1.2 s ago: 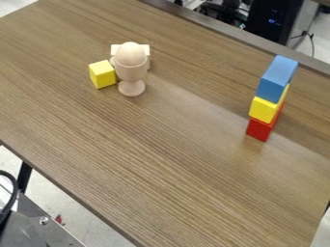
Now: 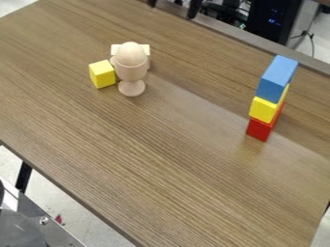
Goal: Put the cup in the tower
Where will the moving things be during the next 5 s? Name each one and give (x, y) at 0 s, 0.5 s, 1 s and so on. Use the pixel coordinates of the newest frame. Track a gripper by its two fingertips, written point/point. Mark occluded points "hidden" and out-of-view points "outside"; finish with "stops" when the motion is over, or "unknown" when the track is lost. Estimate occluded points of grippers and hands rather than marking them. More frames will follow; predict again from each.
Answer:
wooden egg cup with egg: (130, 68) (130, 68) (130, 68) (130, 68) (139, 57) (160, 44) (211, 28) (246, 18) (270, 17) (292, 19) (303, 18)
black robot gripper: (152, 7)/(190, 18) (137, 23)/(175, 34) (123, 39)/(160, 51) (111, 54)/(146, 65) (120, 45)/(154, 53) (139, 33)/(174, 40) (191, 15)/(228, 22) (227, 5)/(265, 12) (250, 3)/(289, 11) (272, 4)/(313, 15) (286, 3)/(326, 14)

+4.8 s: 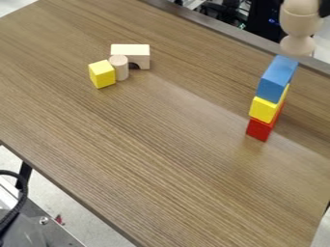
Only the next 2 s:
wooden egg cup with egg: (300, 21) (304, 18) (296, 27) (292, 33) (288, 38)
black robot gripper: (282, 5)/(322, 17) (288, 2)/(328, 14) (279, 10)/(321, 23) (275, 15)/(316, 30) (270, 20)/(311, 37)

